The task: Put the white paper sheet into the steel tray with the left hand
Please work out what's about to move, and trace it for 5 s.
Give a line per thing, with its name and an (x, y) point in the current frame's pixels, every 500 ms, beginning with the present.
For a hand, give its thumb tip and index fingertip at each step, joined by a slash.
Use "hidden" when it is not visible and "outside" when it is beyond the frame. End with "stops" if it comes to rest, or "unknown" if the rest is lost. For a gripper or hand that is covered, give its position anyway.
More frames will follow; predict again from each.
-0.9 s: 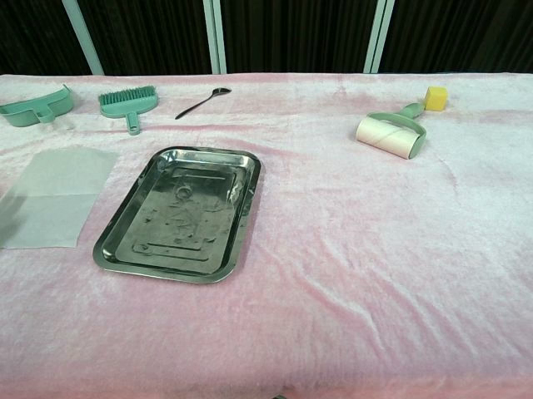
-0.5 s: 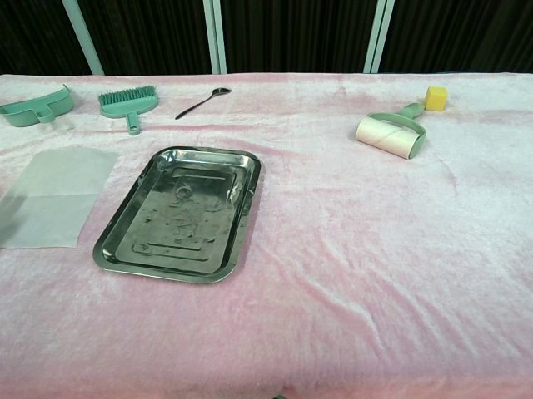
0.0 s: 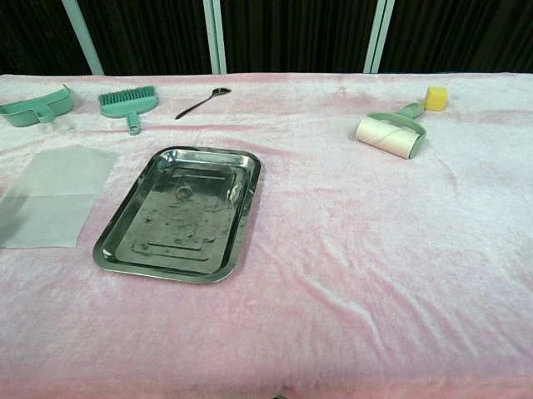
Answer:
white paper sheet: (51, 197) (51, 197) (49, 195) (47, 160) (66, 97) (126, 55) (186, 67) (161, 142) (149, 172) (177, 193) (188, 196)
left robot hand: outside outside outside outside (6, 86)/(3, 81) outside (152, 2)/(151, 0) (84, 128)/(81, 125) (71, 195)/(67, 191) (96, 210)/(93, 206) (112, 215)/(110, 211)

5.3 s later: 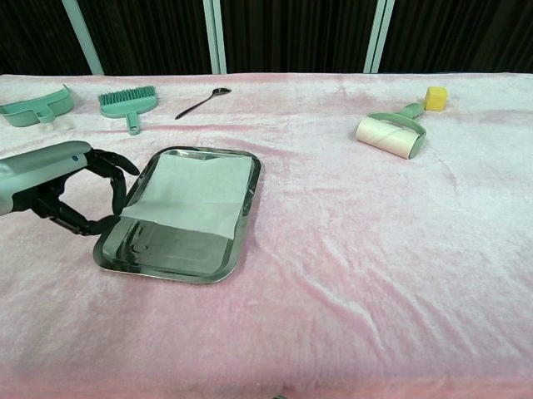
white paper sheet: (192, 195) (193, 195) (194, 195) (192, 201) (189, 208) stops
left robot hand: (119, 218)/(117, 214) (114, 220)/(112, 216) (115, 220)/(113, 215) (111, 224)/(119, 208) (104, 229)/(126, 199) (146, 195)/(166, 171) (177, 198)/(197, 173) (189, 211)/(209, 187) (190, 220)/(211, 194) (190, 221)/(212, 196) (184, 194)/(206, 166)

